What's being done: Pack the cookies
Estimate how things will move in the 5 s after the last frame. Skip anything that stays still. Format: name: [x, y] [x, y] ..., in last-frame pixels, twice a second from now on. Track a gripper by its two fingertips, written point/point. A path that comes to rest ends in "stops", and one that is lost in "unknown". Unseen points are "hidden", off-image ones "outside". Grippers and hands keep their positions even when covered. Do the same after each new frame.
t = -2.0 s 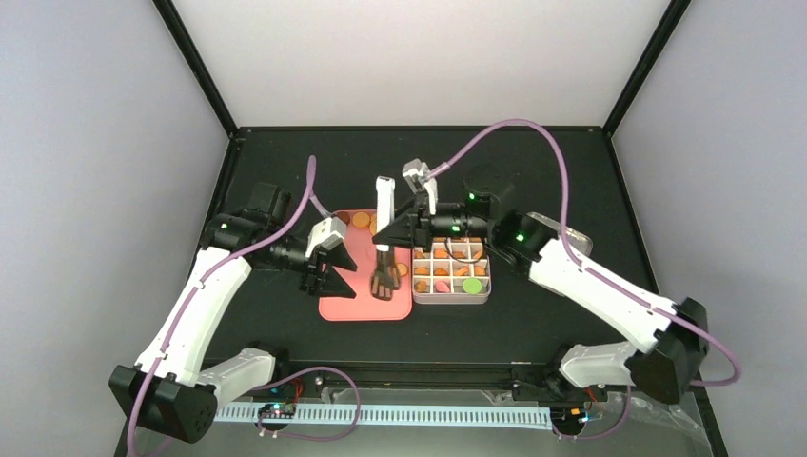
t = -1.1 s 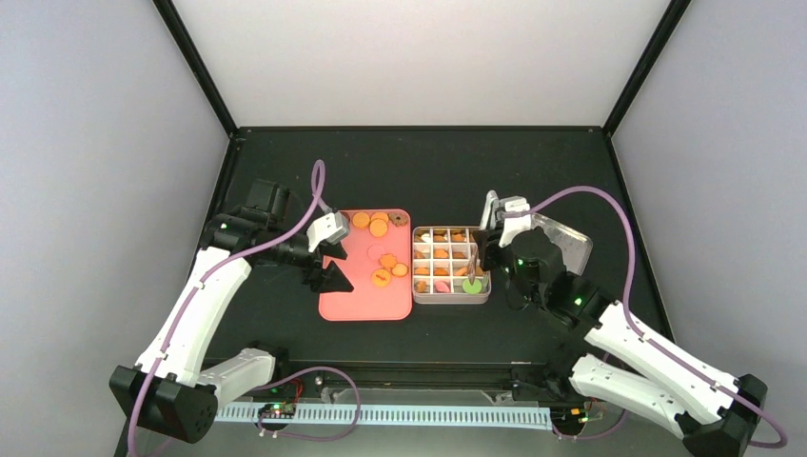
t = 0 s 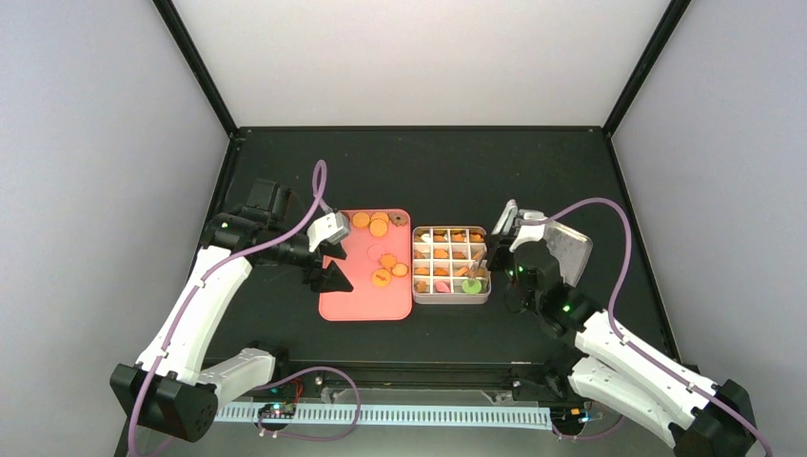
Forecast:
metal tongs: [493, 244] [491, 247] [478, 247] [467, 248] [459, 250] [457, 252] [456, 252] [453, 253] [453, 254] [417, 237] [374, 225]
left gripper: [353, 290]/[348, 258] [353, 290]/[348, 258] [353, 290]/[347, 258] [353, 290]/[347, 258] [353, 290]/[348, 258] [352, 290]/[347, 258] [352, 291]/[347, 258] [352, 292]/[347, 259] [351, 291]/[346, 259] [326, 274]/[330, 263] [288, 269]/[301, 252]
right gripper: [485, 241]/[497, 247] [484, 242]/[496, 249] [471, 241]/[483, 246] [460, 244]/[472, 246] [451, 248]/[464, 249] [448, 250]/[461, 250] [446, 250]/[459, 250] [444, 251]/[458, 251] [444, 251]/[458, 251] [406, 235]/[420, 234] [365, 224]/[379, 222]

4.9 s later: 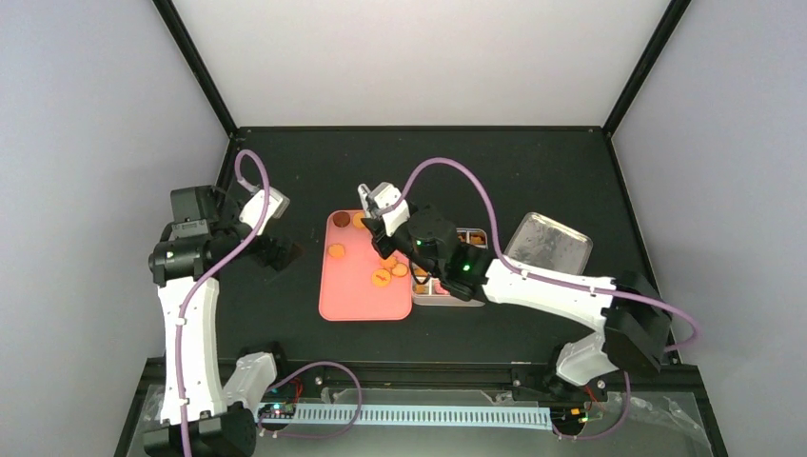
metal tongs: [375, 223] [370, 229] [365, 227] [363, 222] [365, 224] [374, 212] [446, 225] [478, 244] [469, 246] [454, 243] [448, 244]
pink round cookie: [376, 252] [376, 252] [375, 252] [375, 252] [374, 253] [375, 237] [432, 247] [448, 268] [454, 275] stops
left gripper: [288, 266]/[299, 250] [290, 278]/[307, 260] [291, 281]/[312, 263] [291, 279]/[314, 263] [291, 277]/[314, 261] [291, 275]/[314, 260] [296, 274]/[321, 260] [302, 275]/[328, 262] stops
right gripper: [366, 222]/[380, 221] [362, 229]/[376, 227] [356, 227]/[370, 225] [355, 223]/[369, 221] [357, 224]/[371, 222] [367, 211]/[380, 212] [440, 225]/[452, 229] [472, 242]/[483, 248] [462, 245]/[474, 249] [446, 243]/[459, 244] [439, 243]/[453, 243]

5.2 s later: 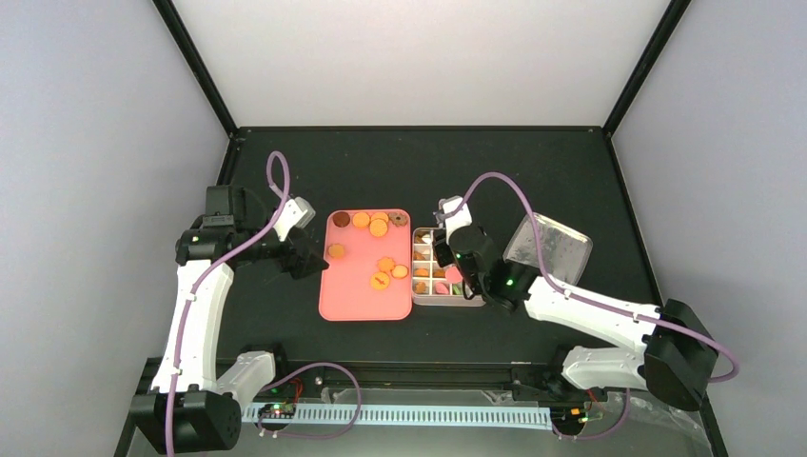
metal tongs: [446, 245] [455, 247] [451, 247] [448, 246] [453, 250] [460, 255] [471, 255] [475, 255] [456, 256] [453, 259] [465, 258]
right gripper: [436, 244]/[450, 242] [449, 249]/[461, 249] [444, 248]/[457, 247] [439, 247]/[453, 246] [445, 249]/[458, 249] [453, 250]/[466, 252] [464, 249]/[477, 253] [470, 250]/[482, 254] [449, 251]/[463, 253] [446, 255]/[460, 256] [458, 254]/[471, 258]

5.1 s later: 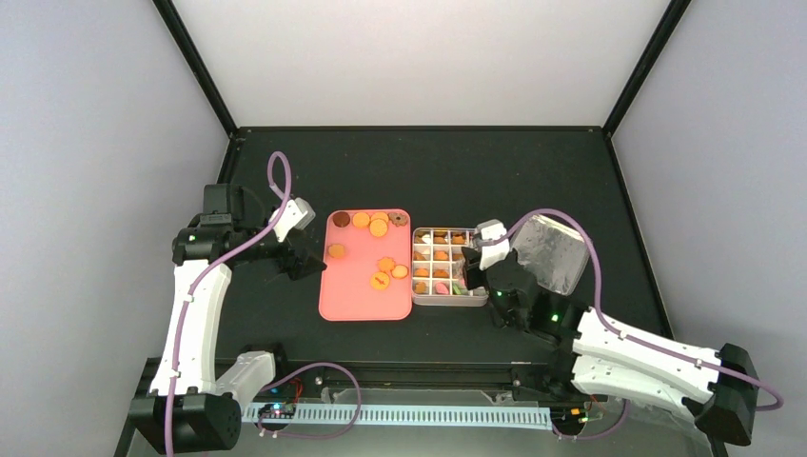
metal tongs: [469, 258] [477, 261] [478, 261] [478, 260] [470, 261] [463, 261] [469, 261] [477, 261] [487, 263] [452, 254] [398, 263]
pink round cookie: [465, 280] [470, 287] [471, 287] [471, 287] [472, 288] [472, 289] [475, 289] [481, 289] hidden hidden [490, 288]
right gripper: [463, 254]/[475, 258] [470, 259]/[483, 263] [473, 256]/[486, 260] [473, 255]/[485, 259] [463, 256]/[476, 258] [456, 259]/[468, 259] [461, 259]/[474, 259] [471, 259]/[483, 260] [482, 260]/[494, 262] [444, 252]/[457, 253] [385, 255]/[400, 252]

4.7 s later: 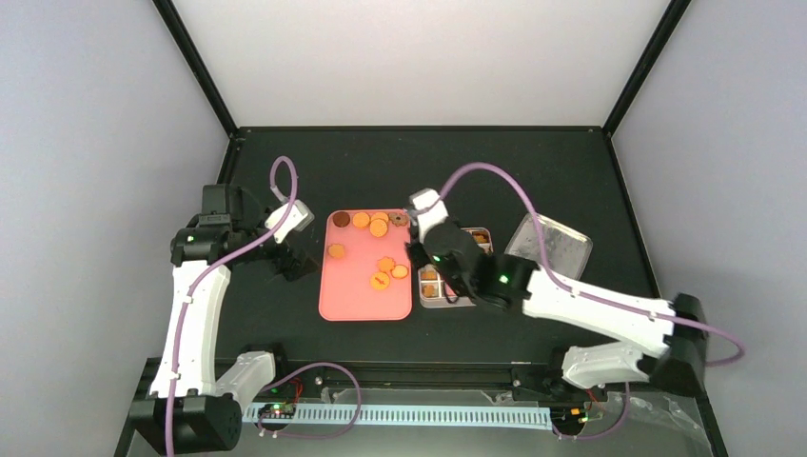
metal tongs: [417, 246] [382, 276] [371, 274] stops
silver tin lid: [547, 254] [547, 254] [547, 254] [547, 254] [547, 254] [547, 254] [550, 252] [514, 238] [478, 225] [488, 218] [494, 213]
orange round cookie: [378, 228] hidden [361, 232] stops
left gripper: [294, 280]/[317, 266] [288, 273]/[306, 259] [290, 278]/[310, 264] [295, 281]/[315, 268] [298, 282]/[318, 269] [298, 282]/[318, 269] [307, 286]/[331, 276] [323, 279]/[351, 271] [338, 271]/[371, 265] [336, 276]/[368, 270] [335, 280]/[365, 274]
right gripper: [407, 246]/[421, 245] [367, 262]/[382, 259] [384, 234]/[397, 237] [457, 223]/[470, 229] [504, 229]/[517, 237] [502, 230]/[518, 241] [502, 225]/[520, 235] [508, 197]/[523, 212] [515, 170]/[526, 190] [517, 193]/[527, 210] [518, 211]/[528, 226]

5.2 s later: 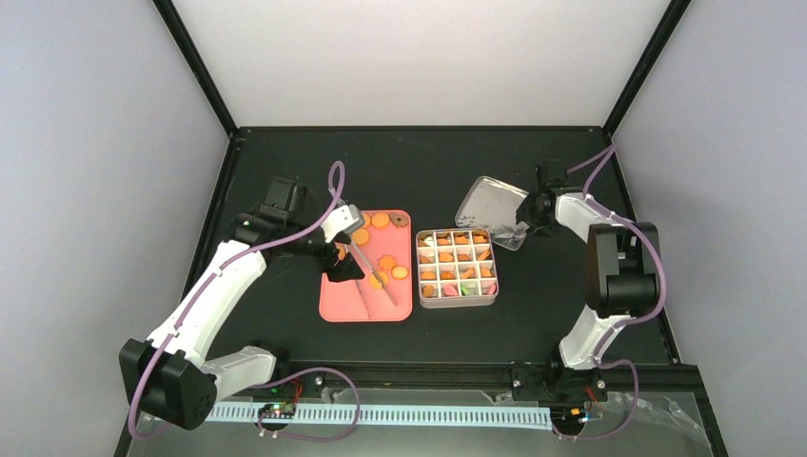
silver tin lid: [494, 213] [493, 212] [493, 206] [483, 204] [474, 208] [480, 208] stops
left gripper: [334, 282]/[364, 275] [335, 278]/[365, 273] [353, 263]/[379, 260] [391, 230]/[408, 228] [424, 214]/[437, 209] [433, 212]/[445, 208] [440, 209]/[452, 208] [448, 206]/[460, 206] stops
right gripper: [517, 212]/[528, 227] [515, 214]/[524, 228] [516, 212]/[523, 226] [509, 207]/[517, 218] [499, 216]/[507, 222] [496, 214]/[506, 222] [498, 212]/[509, 222] [504, 213]/[514, 224] [510, 214]/[517, 227] stops

